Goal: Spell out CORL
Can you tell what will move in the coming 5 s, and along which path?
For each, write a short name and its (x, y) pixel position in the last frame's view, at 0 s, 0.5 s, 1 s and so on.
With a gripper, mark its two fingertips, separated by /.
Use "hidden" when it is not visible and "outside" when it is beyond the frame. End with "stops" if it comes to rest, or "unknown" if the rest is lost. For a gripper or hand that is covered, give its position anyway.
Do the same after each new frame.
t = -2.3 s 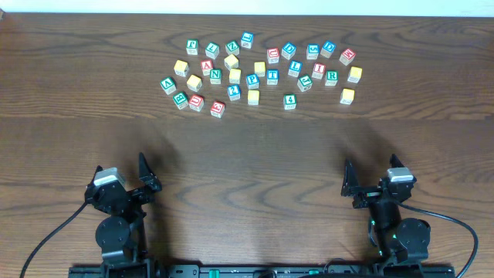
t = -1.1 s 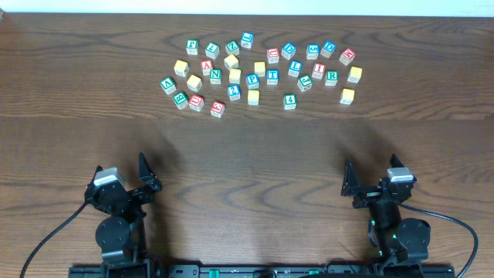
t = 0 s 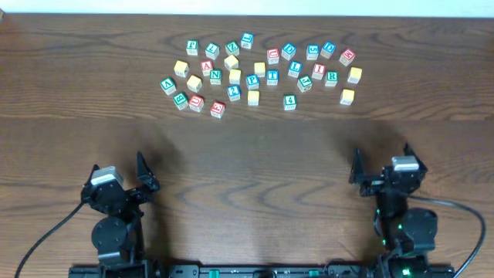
robot's left gripper: (100, 166)/(139, 154) (87, 127)/(131, 116) (109, 89)/(151, 82) (120, 53)/(161, 48) (148, 56)/(187, 55) (180, 42)/(218, 44) (204, 59)/(233, 61) (214, 49)/(237, 51) (217, 64)/(239, 66) (222, 71)/(244, 73) (224, 75)/(241, 78)
robot's right gripper: (356, 146)/(401, 143) (358, 96)/(406, 89) (348, 49)/(395, 38) (331, 49)/(372, 38) (319, 50)/(354, 43) (318, 55)/(352, 48) stops

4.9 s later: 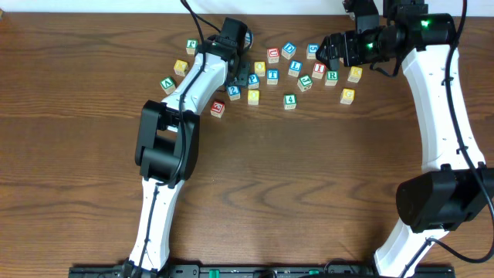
robot's left gripper: (224, 75)/(242, 77) (228, 75)/(239, 76) (228, 72)/(239, 73) (229, 71)/(241, 72) (229, 73)/(241, 74) (230, 73)/(240, 73) (229, 63)/(238, 64) (206, 65)/(217, 65) (209, 123)/(220, 123) (228, 132)/(237, 132) (233, 137)/(243, 138)

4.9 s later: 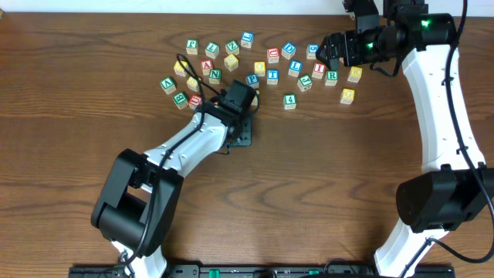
robot's left gripper: (231, 136)/(240, 136) (235, 140)/(244, 140) (235, 140)/(244, 140) (233, 139)/(246, 140) (232, 135)/(247, 137) (216, 104)/(235, 105) (179, 88)/(201, 85) (160, 97)/(182, 93) stops
robot's right gripper: (317, 55)/(352, 48) (317, 55)/(352, 48) (317, 55)/(352, 48) (317, 55)/(352, 48) (317, 55)/(352, 48) (317, 55)/(352, 48) (317, 55)/(352, 48) (314, 53)/(347, 47) (279, 42)/(313, 35) (256, 41)/(281, 39) (248, 58)/(269, 57)

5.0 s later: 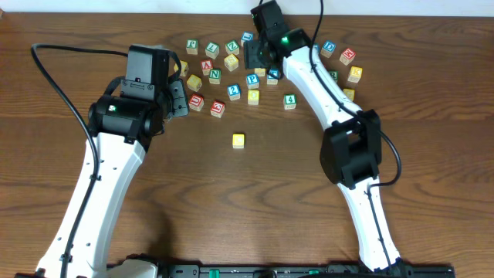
yellow O letter block: (259, 69) hidden hidden hidden hidden hidden hidden hidden hidden (278, 101) (264, 132)
robot's right gripper: (248, 57)/(269, 57) (247, 63)/(267, 62) (247, 63)/(267, 61) (247, 63)/(267, 62) (250, 64)/(265, 63) (252, 63)/(263, 63) (254, 67)/(264, 66) (256, 66)/(262, 66) (267, 48)/(275, 47) (272, 101)/(280, 100) (260, 130)/(266, 130)

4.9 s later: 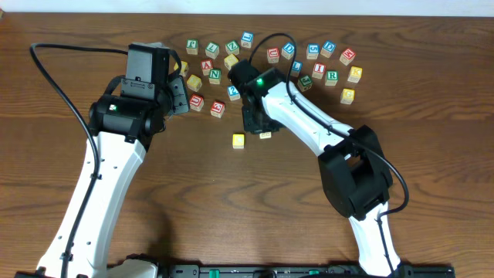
yellow O letter block: (265, 131) (258, 138) (257, 139) stops
robot's right gripper: (261, 129)/(268, 128) (254, 135)/(261, 134) (250, 138)/(261, 137) (251, 140)/(262, 139) (248, 142)/(259, 142) (245, 144)/(257, 144) (251, 133)/(263, 133) (262, 89)/(279, 88) (285, 76)/(307, 76) (285, 75)/(307, 75) (283, 72)/(306, 71)

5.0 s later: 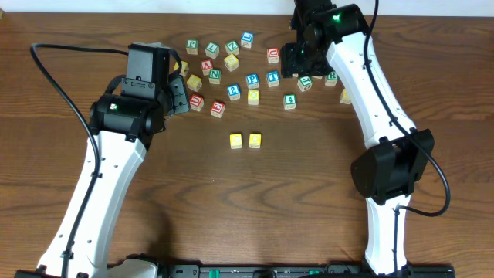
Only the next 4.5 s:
robot's right gripper: (283, 72)/(306, 71) (285, 60)/(311, 60) (302, 56)/(328, 59) (300, 56)/(327, 60) (288, 50)/(315, 53) (285, 34)/(310, 37) (283, 46)/(307, 49) (292, 63)/(317, 65) (327, 64)/(352, 66) (325, 76)/(349, 77)

